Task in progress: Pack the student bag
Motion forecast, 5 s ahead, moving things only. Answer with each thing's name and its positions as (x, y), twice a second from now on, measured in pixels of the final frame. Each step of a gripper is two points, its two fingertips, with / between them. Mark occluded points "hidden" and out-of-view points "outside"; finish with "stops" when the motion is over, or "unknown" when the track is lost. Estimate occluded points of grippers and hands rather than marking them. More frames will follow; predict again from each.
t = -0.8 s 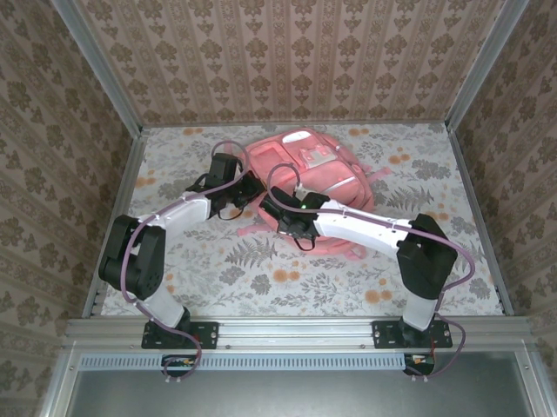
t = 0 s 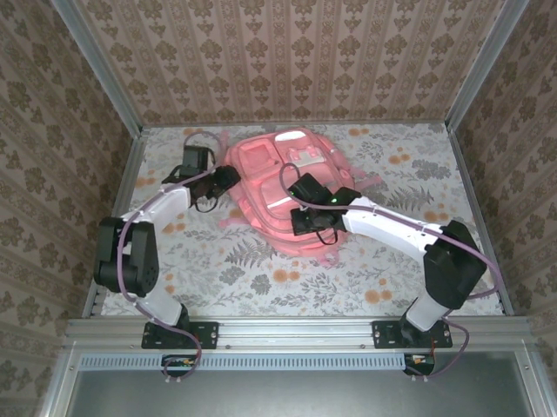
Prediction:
pink backpack: (292, 189) (285, 193) (285, 193) (284, 192) (283, 192) (278, 190) (275, 191) stops
robot's left gripper: (229, 185)/(237, 178) (223, 187)/(234, 177) (247, 191)/(251, 187) (249, 190)/(249, 190) (243, 187)/(243, 187) (240, 184)/(240, 184) (238, 184)/(238, 184) (233, 187)/(233, 187) (234, 186)/(234, 186) (225, 178)/(236, 184) (172, 168)/(202, 170)
robot's right gripper: (300, 223)/(300, 223) (266, 226)/(266, 226) (265, 225)/(265, 225) (289, 222)/(290, 222) (322, 208)/(322, 208) (320, 194)/(320, 194) (313, 194)/(313, 194) (306, 208)/(307, 208) (312, 201)/(313, 200) (315, 194)/(324, 187) (357, 168)/(389, 164)

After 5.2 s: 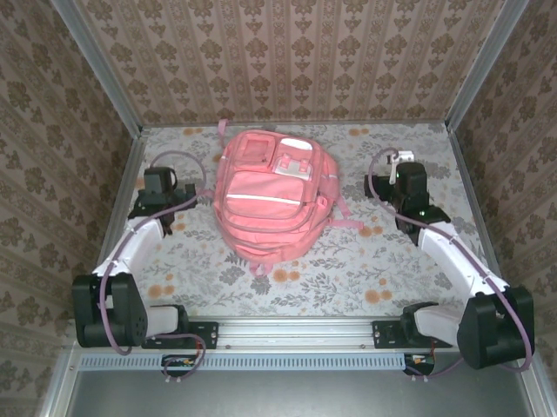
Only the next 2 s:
robot's left gripper: (153, 194)/(186, 190) (139, 217)/(171, 208) (154, 206)/(185, 201) (164, 199)/(195, 196) (163, 200)/(193, 197)
robot's right gripper: (372, 176)/(406, 175) (381, 193)/(413, 195) (377, 191)/(408, 192) stops

